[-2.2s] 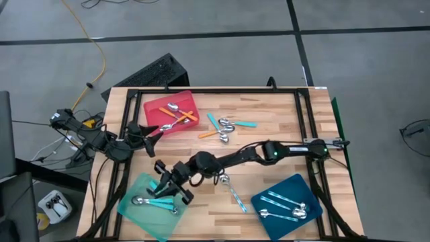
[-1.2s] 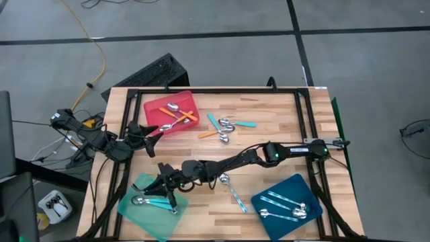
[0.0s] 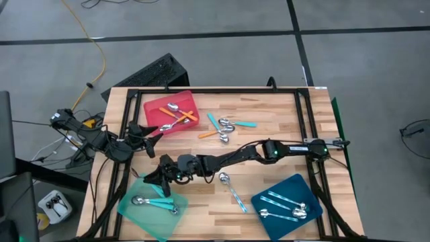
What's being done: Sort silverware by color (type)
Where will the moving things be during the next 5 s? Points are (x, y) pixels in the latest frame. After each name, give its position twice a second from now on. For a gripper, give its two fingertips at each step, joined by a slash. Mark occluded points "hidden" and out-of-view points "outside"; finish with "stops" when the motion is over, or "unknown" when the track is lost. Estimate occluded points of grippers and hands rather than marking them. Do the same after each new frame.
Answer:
teal-handled spoon: (148, 179) (150, 191) (153, 194) (157, 194) (161, 191) (162, 191) (163, 192) (162, 192) (168, 194) stops
robot's right gripper: (143, 180)/(143, 179) (146, 198)/(146, 196) (148, 202)/(148, 200) (153, 196)/(154, 193) (155, 191)/(156, 189) (157, 191)/(158, 188) (158, 192)/(159, 189) (158, 193)/(159, 190) (157, 196)/(159, 190) (165, 187)/(165, 180) (220, 160)/(222, 153)

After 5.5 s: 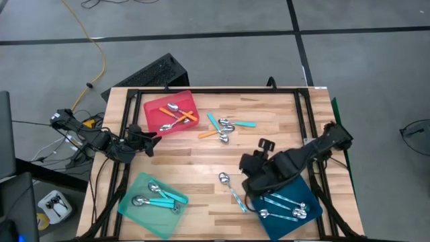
robot's right gripper: (249, 163)/(251, 157) (238, 175)/(240, 169) (223, 176)/(223, 169) (232, 162)/(232, 155) (230, 137)/(232, 130) (233, 119)/(234, 113) (234, 123)/(236, 115) (236, 126)/(239, 119) (242, 126)/(246, 119) (244, 128)/(248, 122) (241, 137)/(244, 132)

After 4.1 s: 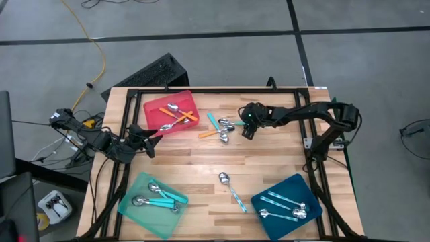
robot's right gripper: (243, 126)/(247, 118) (243, 130)/(247, 123) (238, 138)/(242, 133) (236, 135)/(240, 130) (237, 136)/(242, 131) (238, 138)/(243, 133) (239, 138)/(245, 133) (239, 139)/(244, 135) (235, 143)/(240, 138) stops

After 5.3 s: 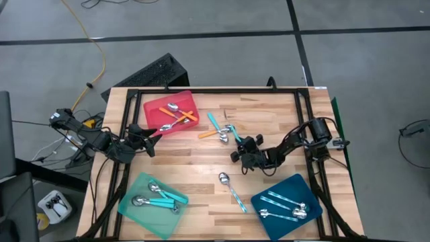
teal-handled spoon: (232, 128) (224, 126) (205, 137) (194, 148) (186, 156) (176, 163) (168, 176) (165, 187) (160, 198) (157, 202) (154, 205)
robot's left gripper: (157, 130)/(162, 134) (157, 130)/(162, 134) (157, 129)/(161, 133) (157, 129)/(161, 133) (154, 122)/(159, 127) (153, 121)/(159, 125) (154, 122)/(159, 126) stops
robot's right gripper: (235, 139)/(237, 138) (228, 138)/(230, 137) (211, 147)/(212, 145) (203, 161)/(204, 158) (201, 162)/(202, 159) (186, 170)/(186, 167) (181, 181)/(181, 178) (184, 188)/(184, 185) (177, 197)/(176, 194) (172, 202)/(171, 199) (169, 202)/(168, 199)

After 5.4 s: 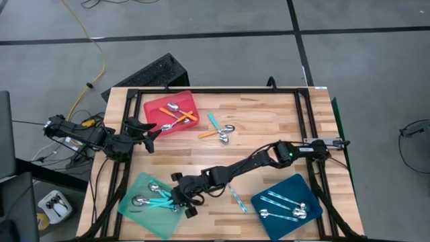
robot's right gripper: (168, 205)/(167, 202) (170, 206)/(169, 203) (169, 205)/(168, 202) (169, 207)/(168, 204) (170, 207)/(169, 204) (170, 207)/(169, 204) (170, 207)/(169, 204) (170, 208)/(169, 203) (170, 208)/(168, 202) (168, 207)/(166, 201) (172, 189)/(169, 183)

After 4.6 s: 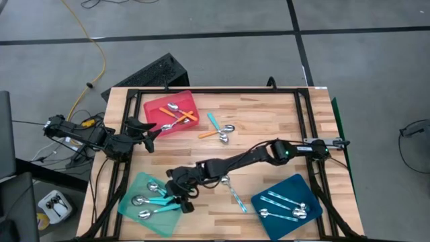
robot's right gripper: (166, 206)/(164, 200) (178, 183)/(175, 176) (215, 158)/(213, 151) (237, 153)/(236, 146) (249, 146)/(248, 139) (237, 167)/(238, 161) (225, 168)/(226, 162) (227, 182)/(230, 173) (230, 183)/(235, 176) (229, 188)/(233, 182) (227, 190)/(231, 184)

